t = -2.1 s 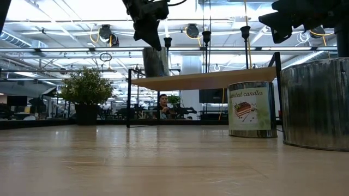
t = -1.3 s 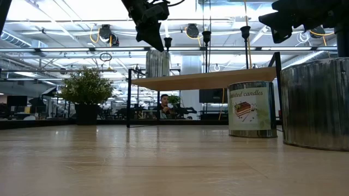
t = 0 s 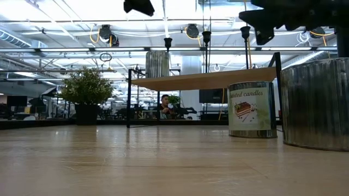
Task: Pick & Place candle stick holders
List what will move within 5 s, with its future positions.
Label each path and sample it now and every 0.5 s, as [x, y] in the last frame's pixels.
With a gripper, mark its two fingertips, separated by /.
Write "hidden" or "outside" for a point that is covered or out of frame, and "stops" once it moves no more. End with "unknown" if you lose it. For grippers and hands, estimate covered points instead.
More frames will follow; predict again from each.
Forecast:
ribbed silver candle holder with cake label: [252, 109] [252, 109] [253, 109] [252, 102] [223, 66] [198, 40] [200, 51] [201, 56] [197, 59] [200, 60] [201, 60]
robot's left gripper: [153, 15]/[153, 12] [145, 6]/[144, 3] [142, 9]/[141, 5] [142, 8]/[142, 5] [139, 9]/[139, 5] [135, 5]/outside stops
robot's right gripper: [253, 1]/[242, 14] [229, 23]/[221, 35] [261, 75]/[254, 82] [270, 90]/[264, 91] [245, 47]/[245, 47] [196, 20]/[196, 21] [201, 42]/[201, 42] [200, 42]/[200, 42] [193, 49]/[194, 49] [195, 52]/[196, 53] [195, 50]/[195, 51]

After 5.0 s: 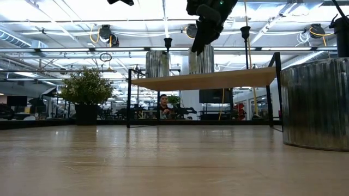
ribbed silver candle holder: [325, 104] [325, 104] [325, 104] [325, 104] [325, 104] [312, 90] [279, 53] [261, 53] [244, 52] [243, 55] [244, 55]
robot's right gripper: [195, 50]/[195, 51] [196, 27]/[197, 29] outside/[230, 4] outside/[336, 4] outside/[335, 75] outside [307, 22]/[306, 23] [241, 9]/[241, 9] [241, 37]/[241, 37] [243, 44]/[243, 44] [243, 43]/[243, 44]

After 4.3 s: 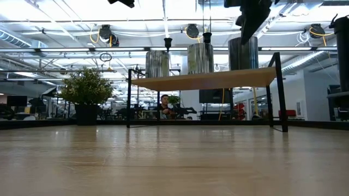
robot's left gripper: [133, 7]/[133, 3] [133, 7]/[133, 3] [133, 7]/[133, 3] outside outside [86, 29]/[80, 26] [83, 46]/[77, 43] [81, 51]/[74, 48] stops
robot's right gripper: [244, 43]/[244, 43] [244, 43]/[244, 43] [246, 37]/[244, 40] [256, 16]/[254, 20] [264, 9]/[261, 14] [282, 17]/[275, 23] [288, 33]/[281, 38] [290, 47]/[282, 50] [289, 50]/[282, 54] [287, 42]/[280, 46] [287, 40]/[280, 44]

